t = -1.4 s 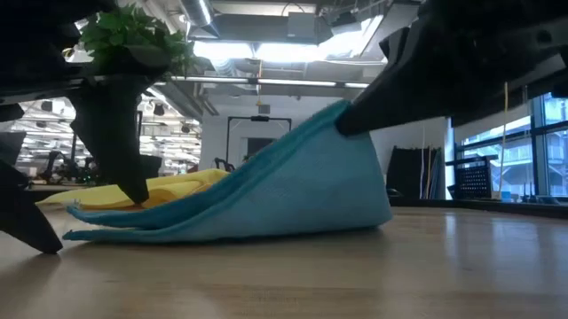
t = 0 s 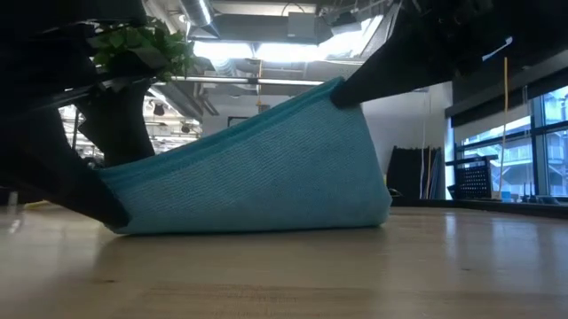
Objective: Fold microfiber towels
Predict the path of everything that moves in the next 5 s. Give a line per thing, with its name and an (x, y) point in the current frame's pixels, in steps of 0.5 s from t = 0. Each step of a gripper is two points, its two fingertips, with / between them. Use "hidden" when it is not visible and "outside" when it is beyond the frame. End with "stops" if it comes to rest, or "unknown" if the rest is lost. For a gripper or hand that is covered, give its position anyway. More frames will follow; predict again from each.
teal microfiber towel: (271, 176) (285, 179) (300, 182) (315, 184) (310, 189) (305, 193) (306, 207) (307, 211) stops
robot's left gripper: (158, 191)/(122, 223) (112, 220)/(111, 220) (132, 97)/(132, 97) (201, 138)/(201, 138) (204, 144)/(204, 144) (230, 163)/(230, 163) (237, 197)/(237, 197) (243, 197)/(242, 198) (251, 164)/(251, 166) (252, 176)/(247, 177) (243, 199)/(237, 202)
robot's right gripper: (338, 102)/(338, 102) (404, 135)/(404, 135) (469, 170)/(469, 170) (417, 154)/(417, 154) (399, 149)/(399, 149) (369, 163)/(369, 163) (369, 200)/(369, 200) (367, 199)/(370, 198) (369, 165)/(373, 165) (380, 196)/(380, 196) (382, 199)/(383, 200)

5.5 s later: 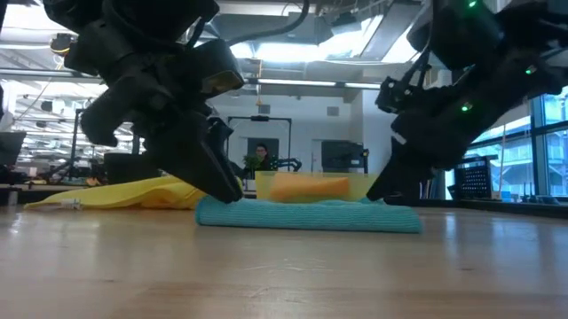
teal microfiber towel: (308, 214) (310, 216) (312, 218) (348, 220) (348, 220) (348, 220) (348, 220) (348, 219) stops
robot's left gripper: (239, 199)/(232, 201) (217, 216)/(209, 219) (224, 215)/(217, 220) (267, 164)/(263, 171) (243, 164)/(231, 170) (268, 188)/(240, 214) (278, 201)/(245, 243) (280, 212)/(253, 246) (269, 227)/(257, 242) (268, 229)/(268, 229) (276, 207)/(276, 207)
robot's right gripper: (369, 197)/(372, 196) (374, 207)/(377, 205) (399, 219)/(401, 218) (426, 186)/(421, 193) (426, 177)/(414, 177) (451, 197)/(411, 183) (451, 197)/(406, 178) (453, 199)/(407, 179) (457, 207)/(410, 184) (450, 203)/(405, 179) (429, 182)/(390, 158)

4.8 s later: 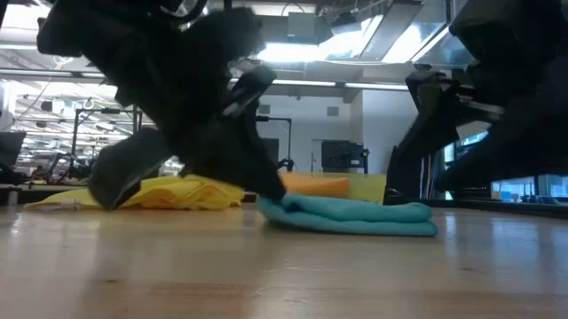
teal microfiber towel: (346, 216) (343, 217) (339, 217) (348, 217) (354, 217) (354, 217) (352, 212) (349, 205) (346, 202) (343, 199) (342, 197)
robot's left gripper: (281, 195)/(281, 195) (270, 206)/(259, 218) (254, 204)/(232, 228) (276, 217)/(254, 242) (264, 239)/(263, 240) (267, 229)/(267, 229) (280, 209)/(280, 209) (293, 175)/(293, 175) (296, 176)/(296, 176) (291, 166)/(291, 166) (292, 166)/(292, 166)
robot's right gripper: (436, 187)/(394, 164) (428, 181)/(390, 158) (427, 181)/(389, 158) (427, 182)/(390, 159) (446, 239)/(403, 203) (446, 240)/(404, 202) (450, 238)/(408, 198) (448, 236)/(406, 196) (445, 233)/(405, 194) (432, 243)/(395, 201) (432, 236)/(402, 202)

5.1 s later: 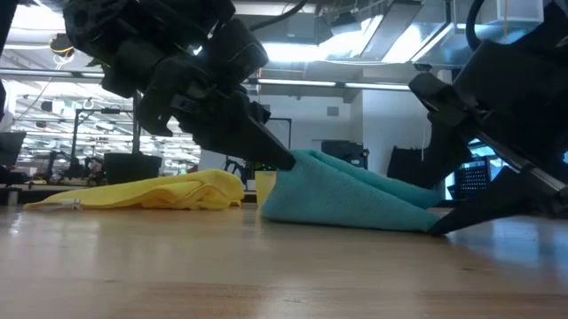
teal microfiber towel: (342, 197) (345, 202) (327, 188) (319, 168) (295, 179) (281, 188) (283, 183) (278, 181) (290, 206) (291, 213) (289, 215)
robot's left gripper: (291, 166)/(291, 166) (275, 182)/(275, 182) (218, 179)/(218, 179) (190, 113)/(190, 113) (201, 164)/(201, 164) (213, 158)/(213, 158) (201, 155)/(201, 155) (164, 79)/(164, 79) (193, 164)/(193, 164) (167, 138)/(167, 138) (185, 132)/(174, 125)
robot's right gripper: (434, 235)/(408, 205) (421, 218)/(419, 216) (413, 162)/(412, 162) (447, 163)/(445, 162) (373, 197)/(373, 197) (353, 182)/(352, 182) (359, 174)/(358, 174) (376, 93)/(375, 94) (396, 187)/(395, 187) (381, 177)/(379, 178) (386, 174)/(372, 179)

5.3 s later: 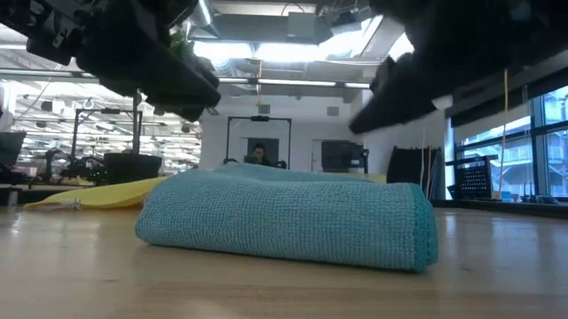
robot's left gripper: (212, 102)/(197, 92) (240, 156)/(227, 152) (240, 211)/(230, 212) (224, 133)/(205, 129) (218, 144)/(167, 152) (208, 211)/(146, 253) (220, 203)/(169, 246) (213, 160)/(159, 202) (215, 172)/(161, 215) (221, 204)/(168, 257) (229, 194)/(184, 246)
robot's right gripper: (375, 114)/(357, 129) (341, 137)/(329, 143) (337, 231)/(330, 227) (345, 127)/(330, 136) (406, 131)/(344, 144) (383, 169)/(344, 163) (352, 204)/(337, 192) (324, 179)/(314, 171) (282, 193)/(281, 191) (282, 225)/(282, 224) (284, 233)/(284, 233)

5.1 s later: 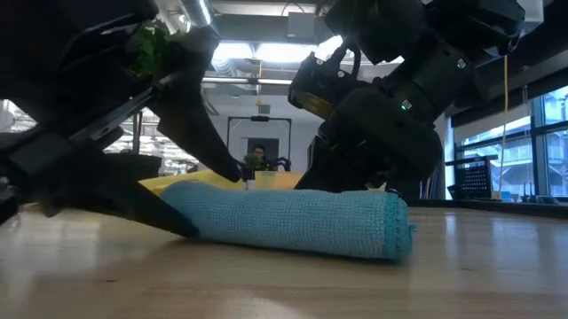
teal microfiber towel: (284, 221) (286, 212) (282, 217) (281, 220) (280, 222) (286, 220) (286, 215) (295, 214) (321, 201) (335, 191) (333, 189)
robot's left gripper: (232, 190)/(191, 240) (236, 159)/(204, 211) (229, 171)/(187, 227) (219, 207)/(199, 229) (204, 233)/(173, 262) (232, 209)/(197, 248) (221, 209)/(204, 229) (218, 232)/(217, 233) (261, 202)/(261, 202) (281, 184)/(281, 184) (276, 187)/(276, 187)
robot's right gripper: (284, 234)/(284, 234) (287, 238)/(287, 237) (287, 238)/(287, 238) (286, 238)/(286, 237) (286, 238)/(286, 238) (285, 238)/(285, 237) (285, 238)/(285, 238) (291, 181)/(290, 181) (337, 137)/(320, 143) (381, 191)/(362, 179) (375, 184)/(370, 180)

